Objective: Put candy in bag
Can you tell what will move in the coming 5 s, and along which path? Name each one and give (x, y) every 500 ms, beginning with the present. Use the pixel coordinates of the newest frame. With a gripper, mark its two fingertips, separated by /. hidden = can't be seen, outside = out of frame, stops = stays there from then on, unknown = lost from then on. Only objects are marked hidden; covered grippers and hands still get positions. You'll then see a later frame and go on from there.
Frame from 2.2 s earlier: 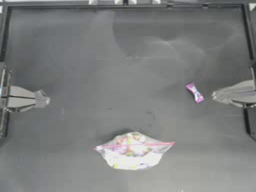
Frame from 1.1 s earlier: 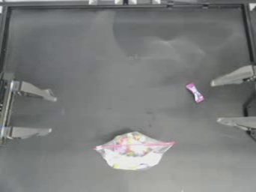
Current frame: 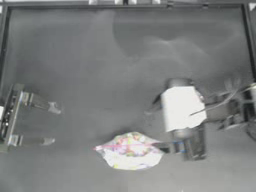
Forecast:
left gripper: (61, 112)/(55, 140) (60, 108)/(56, 135) (60, 108)/(55, 135) stops
right gripper: (146, 113)/(150, 145) (121, 124)/(125, 156) (109, 129)/(113, 159) (101, 134)/(105, 161) (99, 138)/(102, 159) (97, 140)/(100, 157) (98, 142)/(99, 154) (98, 145)/(99, 152) (98, 146)/(99, 151) stops

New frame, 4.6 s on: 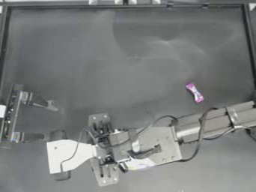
clear zip bag of candy: (132, 152) (131, 151) (131, 151) (132, 151) (133, 150) (134, 149) stops
left gripper: (58, 109)/(54, 135) (57, 109)/(53, 135) (57, 109)/(53, 135) (59, 110)/(55, 136) (66, 115)/(61, 140) (80, 121)/(75, 147) (91, 123)/(87, 149) (96, 124)/(92, 149) (99, 126)/(96, 148) (100, 129)/(98, 145) (102, 132)/(100, 142)
right gripper: (98, 148)/(98, 151) (98, 147)/(98, 150) (98, 147)/(98, 149) (99, 146)/(99, 149) (102, 144)/(102, 146) (105, 141)/(105, 143) (107, 138)/(107, 140) (107, 137)/(108, 139) (108, 136)/(108, 139) stops

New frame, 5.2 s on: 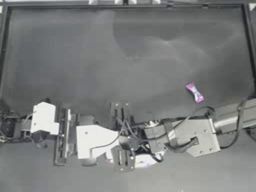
left gripper: (102, 133)/(101, 141) (102, 134)/(101, 140) (102, 136)/(101, 138) (102, 136)/(101, 138) (103, 137)/(102, 139) (105, 139)/(104, 141) (106, 141)/(106, 143) (106, 141)/(106, 143) (105, 138)/(104, 140) (103, 136)/(103, 138) (103, 135)/(102, 137)
right gripper: (110, 135)/(110, 138) (110, 135)/(110, 138) (110, 135)/(110, 138) (110, 135)/(110, 138) (110, 136)/(111, 139) (112, 138)/(112, 140) (113, 140)/(114, 142) (115, 140)/(116, 142) (119, 137)/(119, 140) (122, 135)/(122, 137) (130, 135)/(130, 137)

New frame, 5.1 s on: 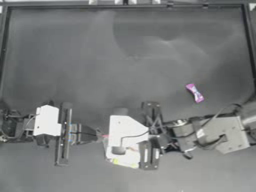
clear zip bag of candy: (134, 147) (134, 147) (134, 147) (134, 147) (134, 147) (134, 147) (134, 147) (136, 142) (136, 131) (134, 117) (132, 108)
left gripper: (103, 135)/(102, 137) (103, 135)/(102, 137) (102, 135)/(102, 137) (101, 135)/(101, 137) (101, 135)/(100, 137) (98, 137)/(98, 139) (98, 137)/(98, 139) (99, 132)/(99, 134) (99, 122)/(99, 124) (98, 108)/(98, 110) (98, 98)/(98, 100)
right gripper: (132, 135)/(132, 137) (144, 135)/(144, 138) (152, 136)/(152, 138) (159, 137)/(159, 139) (166, 137)/(166, 140) (169, 141)/(169, 143) (174, 140)/(174, 142) (176, 135)/(176, 138) (177, 127)/(176, 129) (171, 109)/(171, 111) (168, 102)/(168, 105)

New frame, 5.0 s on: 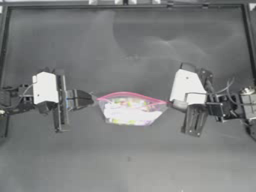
left gripper: (98, 98)/(98, 100) (100, 100)/(100, 102) (102, 101)/(102, 103) (105, 102)/(105, 104) (109, 104)/(109, 106) (111, 106)/(111, 108) (111, 106)/(111, 108) (111, 106)/(111, 108) (112, 106)/(112, 108) stops
right gripper: (168, 102)/(168, 105) (165, 104)/(164, 106) (161, 106)/(161, 108) (157, 107)/(157, 110) (154, 108)/(154, 111) (154, 108)/(153, 111) (153, 106)/(153, 109) (155, 102)/(153, 111) (164, 96)/(159, 110) (179, 91)/(172, 104) (194, 85)/(184, 98)

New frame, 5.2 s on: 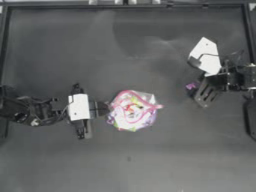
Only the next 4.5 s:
purple wrapped candy: (195, 93) (195, 93) (195, 93) (195, 93) (195, 93) (189, 93) (177, 90) (164, 88) (147, 95) (129, 104)
right gripper: (199, 83)/(188, 96) (199, 86)/(188, 98) (198, 89)/(189, 100) (196, 91)/(189, 99) (194, 92)/(191, 97) (190, 92)/(187, 95) (177, 89)/(174, 92) (165, 86)/(162, 90) (148, 93)/(145, 96) (131, 102)/(128, 106)

